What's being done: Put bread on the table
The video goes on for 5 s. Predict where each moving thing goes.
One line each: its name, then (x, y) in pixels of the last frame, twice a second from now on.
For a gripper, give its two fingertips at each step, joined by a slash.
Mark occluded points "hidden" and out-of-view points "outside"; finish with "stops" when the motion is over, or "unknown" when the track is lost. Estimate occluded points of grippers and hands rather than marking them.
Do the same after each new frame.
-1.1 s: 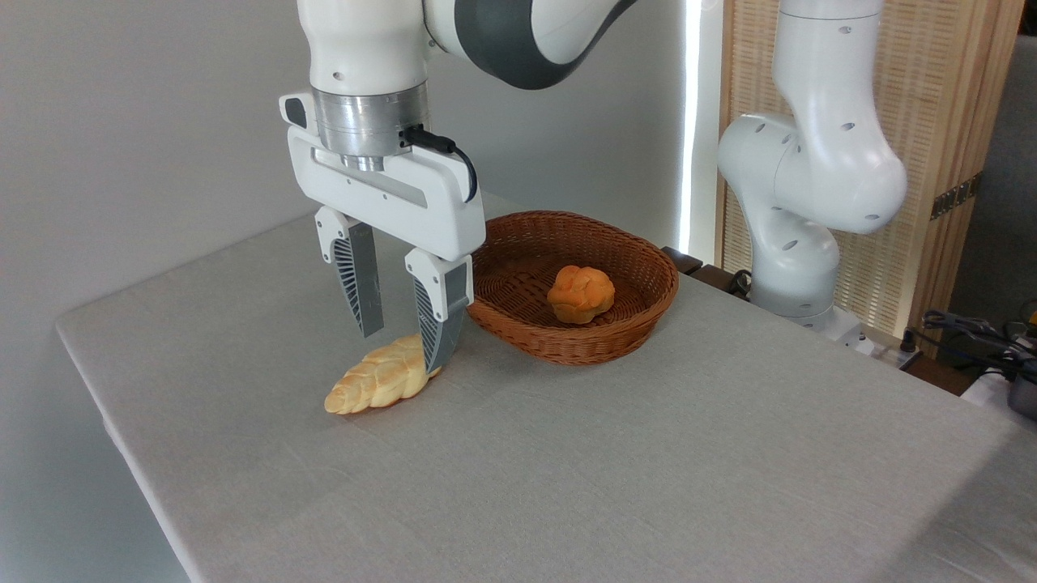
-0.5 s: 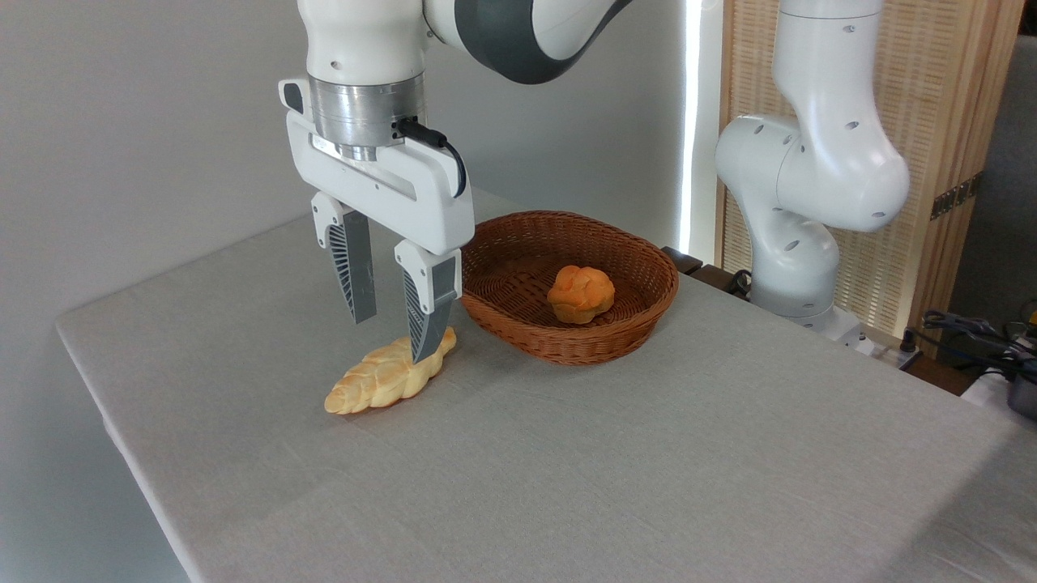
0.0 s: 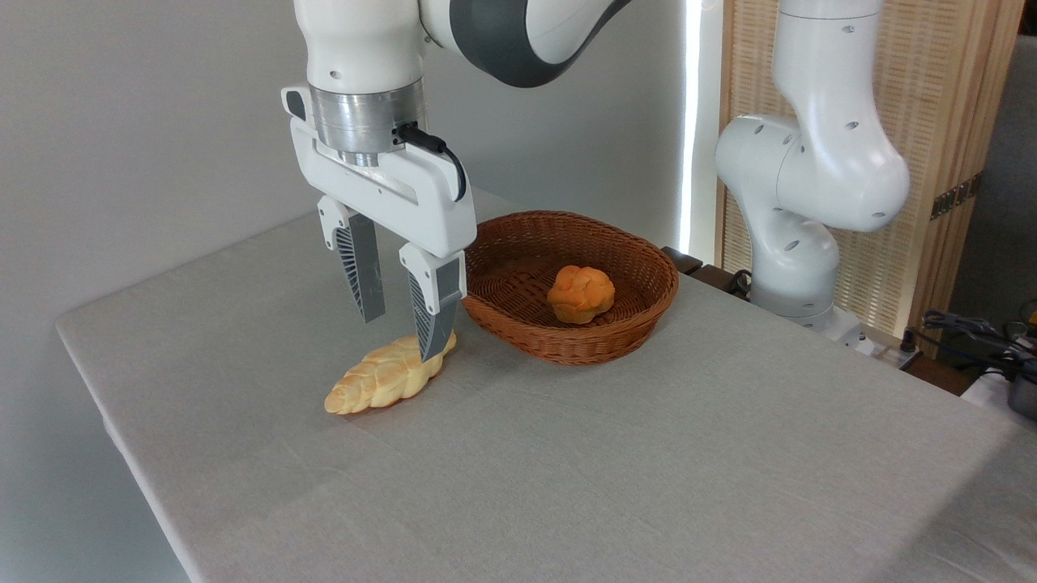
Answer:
round orange bread roll: (580, 295) (580, 295) (580, 295) (580, 295) (580, 295) (579, 294) (577, 290) (580, 293) (564, 285) (523, 238) (441, 270)
robot gripper: (425, 361)/(366, 322) (446, 356)/(391, 317) (467, 347)/(426, 306) (506, 319)/(475, 282) (548, 299)/(523, 265) (589, 308)/(565, 276) (594, 307)/(578, 287) (591, 306)/(575, 287) (575, 296)/(561, 277) (535, 251)/(520, 233) (455, 287)/(436, 266)

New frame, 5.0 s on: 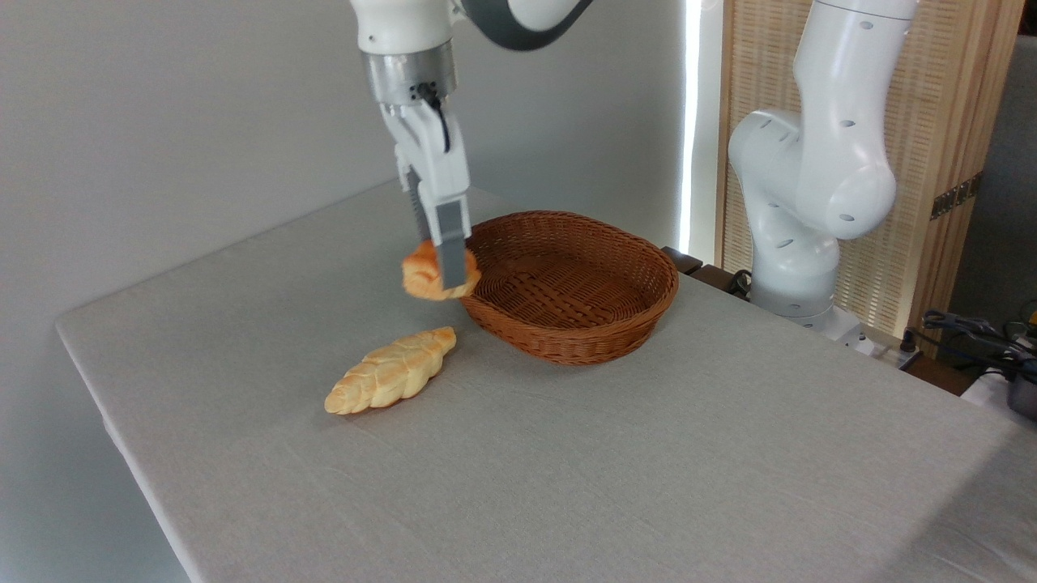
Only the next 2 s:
round orange bread roll: (441, 270) (403, 324) (398, 344) stops
robot gripper: (455, 287)/(436, 266) (418, 340)/(399, 316) (406, 357)/(381, 325) (402, 363)/(365, 319) (405, 368)/(361, 322)

